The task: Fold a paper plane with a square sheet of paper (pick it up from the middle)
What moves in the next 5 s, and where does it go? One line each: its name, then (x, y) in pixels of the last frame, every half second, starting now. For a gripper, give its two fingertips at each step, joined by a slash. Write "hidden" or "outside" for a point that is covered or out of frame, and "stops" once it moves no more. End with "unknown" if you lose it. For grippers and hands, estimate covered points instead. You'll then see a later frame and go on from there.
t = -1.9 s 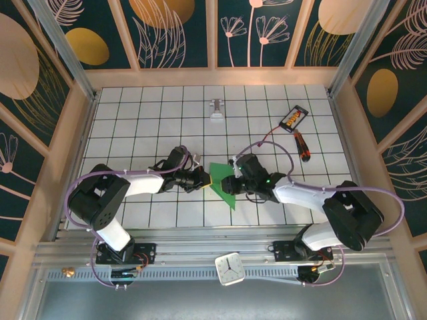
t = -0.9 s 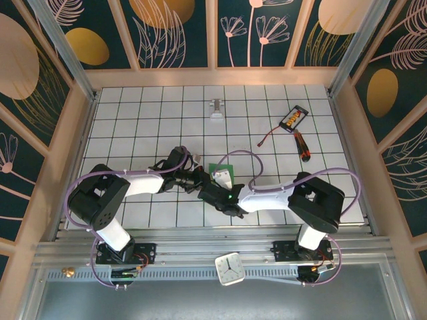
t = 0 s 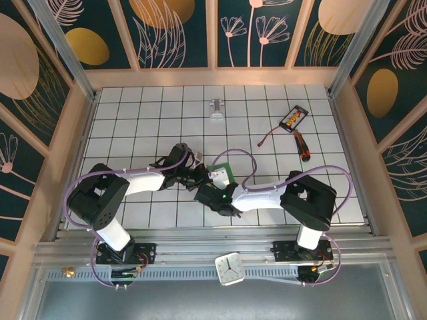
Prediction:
green folded paper: (222, 182) (222, 182) (222, 180) (222, 177) (230, 174) (228, 178) (224, 183) (224, 185) (226, 186) stops
robot's left gripper: (213, 181)/(213, 181) (213, 182)/(213, 182) (213, 182)/(213, 182) (213, 182)/(213, 182) (207, 179)/(213, 176) (209, 170)/(213, 168) (211, 173)/(212, 173) (213, 181)/(213, 181) (214, 182)/(214, 182) (218, 180)/(218, 180) (218, 180)/(218, 180)
robot's right gripper: (224, 189)/(231, 187) (225, 189)/(231, 187) (227, 187)/(232, 185) (228, 185)/(228, 184) (234, 182)/(235, 182) (231, 186)/(232, 186) (229, 192)/(229, 192) (228, 193)/(229, 193) (232, 194)/(232, 194) stops

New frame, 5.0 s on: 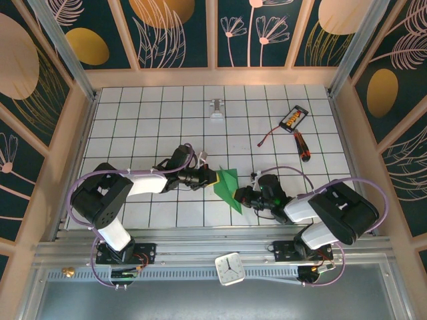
robot's left gripper: (218, 180)/(218, 180) (218, 180)/(218, 180) (221, 178)/(221, 178) (225, 179)/(225, 179) (232, 178)/(232, 178) (232, 181)/(232, 181) (231, 181)/(231, 181) (228, 180)/(228, 180) (227, 179)/(228, 179) (232, 171)/(236, 170) (231, 174)/(234, 173)

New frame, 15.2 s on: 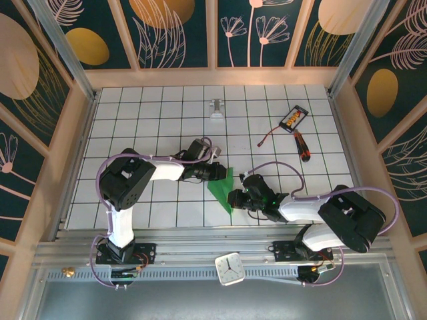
robot's left gripper: (223, 176)/(226, 175) (221, 174)/(224, 174) (218, 172)/(223, 172) (218, 177)/(223, 176) (219, 173)/(223, 171) (215, 173)/(219, 172) stops
robot's right gripper: (228, 198)/(228, 198) (225, 196)/(225, 196) (227, 197)/(227, 197) (227, 198)/(227, 198) (227, 198)/(228, 198) (227, 198)/(227, 198) (227, 197)/(227, 197) (225, 193)/(227, 194) (222, 191)/(225, 191) (221, 190)/(221, 190) (224, 194)/(224, 194)

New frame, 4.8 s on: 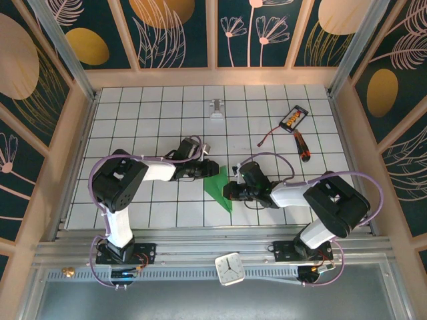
robot's left gripper: (214, 172)/(218, 171) (217, 166)/(222, 165) (223, 183)/(226, 182) stops
robot's right gripper: (223, 192)/(223, 192) (224, 194)/(224, 194) (224, 194)/(225, 194) (224, 194)/(225, 194) (225, 194)/(225, 194) (225, 193)/(227, 194) (226, 192)/(228, 192) (227, 199)/(231, 200) stops

